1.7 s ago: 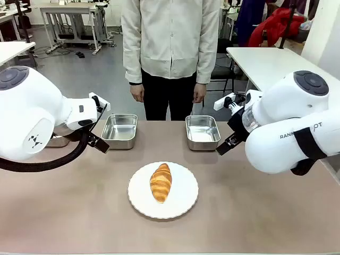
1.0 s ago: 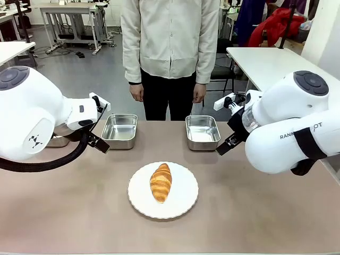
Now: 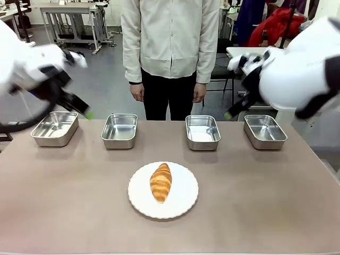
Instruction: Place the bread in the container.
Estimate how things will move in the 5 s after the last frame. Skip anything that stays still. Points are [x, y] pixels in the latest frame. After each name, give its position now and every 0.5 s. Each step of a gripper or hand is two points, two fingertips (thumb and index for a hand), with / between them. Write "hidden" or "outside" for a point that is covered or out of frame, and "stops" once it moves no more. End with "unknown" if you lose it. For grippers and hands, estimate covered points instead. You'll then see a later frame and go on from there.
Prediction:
robot's left gripper: [96, 123]/[79, 115] [24, 88]/[18, 82] [7, 93]/[5, 86] [4, 88]/[2, 82] outside outside outside outside stops
robot's right gripper: [242, 110]/[225, 120] [281, 84]/[271, 92] [292, 89]/[285, 96] [294, 83]/[287, 91] [322, 56]/[315, 60] [329, 52]/[322, 54] [328, 55]/[322, 57] stops

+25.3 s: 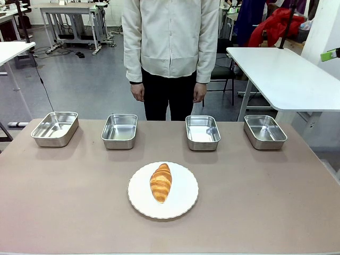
hand on the left: [142, 98]/[142, 101] [142, 98]/[142, 101] [142, 99]/[142, 102] [142, 99]/[142, 102] [144, 99]/[143, 102] [149, 97]/[149, 100] [154, 97]/[154, 100] [151, 96]/[151, 98] [140, 96]/[140, 99] [138, 98]/[138, 101] [138, 98]/[138, 101]
hand on the right: [194, 99]/[194, 103] [194, 99]/[193, 103] [194, 99]/[193, 103] [195, 102]/[197, 106] [197, 107]/[203, 113] [196, 108]/[200, 114] [197, 106]/[199, 115] [197, 106]/[199, 115] [195, 106]/[200, 115] stops
robot's right gripper: [328, 56]/[322, 57] [328, 56]/[322, 57] [328, 56]/[322, 57] [328, 56]/[322, 57] [328, 56]/[322, 57] [328, 56]/[322, 57] [328, 56]/[322, 57] [328, 56]/[322, 57] [315, 47]/[307, 49] [253, 55]/[239, 55] [198, 103]/[177, 102]

